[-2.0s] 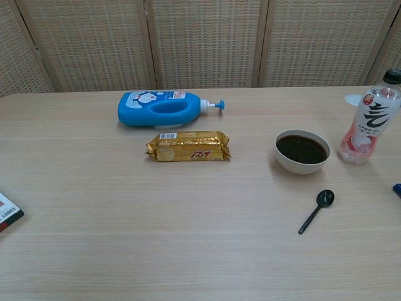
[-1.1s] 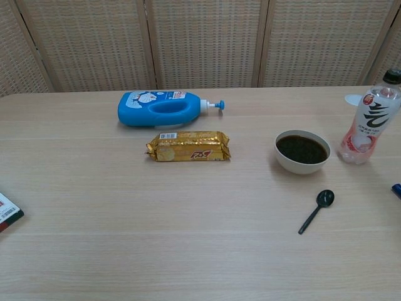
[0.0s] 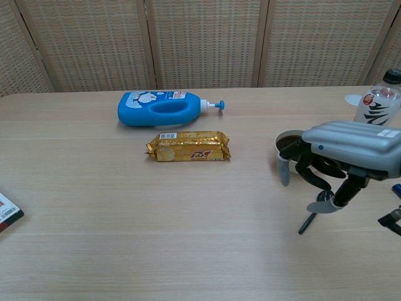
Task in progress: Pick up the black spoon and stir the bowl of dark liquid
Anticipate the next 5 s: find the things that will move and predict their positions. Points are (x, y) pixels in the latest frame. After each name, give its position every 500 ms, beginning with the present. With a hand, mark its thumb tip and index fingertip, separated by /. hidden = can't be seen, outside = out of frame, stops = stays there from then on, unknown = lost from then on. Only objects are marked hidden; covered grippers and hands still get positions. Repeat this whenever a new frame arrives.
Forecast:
black spoon: (317, 211) (317, 211) (317, 211) (317, 211) (317, 211) (317, 211) (316, 211) (312, 211) (310, 215) (309, 204) (304, 174)
five-fingered robot hand: (308, 208)/(285, 184) (305, 215)/(291, 204) (306, 221)/(297, 214) (306, 225)/(296, 219) (308, 226)/(299, 221) (309, 228)/(302, 223) (308, 228)/(303, 224) (306, 228)/(301, 223) (302, 230)/(298, 227) (298, 213)/(294, 214) (293, 177)/(288, 177)

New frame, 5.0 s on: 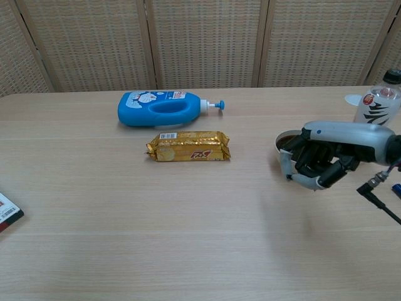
black spoon: (304, 174) (296, 156) (288, 144) (287, 135) (295, 142) (300, 148) (293, 146) (297, 148) (292, 144) (297, 147) (295, 144)
five-fingered robot hand: (293, 177)/(288, 177) (287, 140)/(283, 142) (277, 128)/(273, 130) (276, 121)/(272, 123) (283, 130)/(280, 131) (289, 137)/(286, 138) (280, 137)/(278, 136) (284, 138)/(281, 138) (278, 136)/(275, 137) (284, 136)/(281, 138) (283, 134)/(280, 134)

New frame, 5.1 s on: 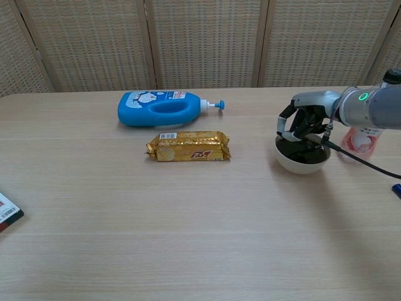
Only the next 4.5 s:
black spoon: (294, 144) (296, 151) (300, 149) (295, 148) (296, 149) (291, 150) (292, 150) (300, 153) stops
five-fingered robot hand: (282, 134)/(279, 134) (283, 143)/(280, 143) (288, 140)/(285, 140) (282, 140)/(279, 140) (283, 140)/(280, 140) (275, 142)/(272, 143) (277, 146)/(273, 137) (282, 140)/(270, 117) (310, 117)/(297, 87) outside

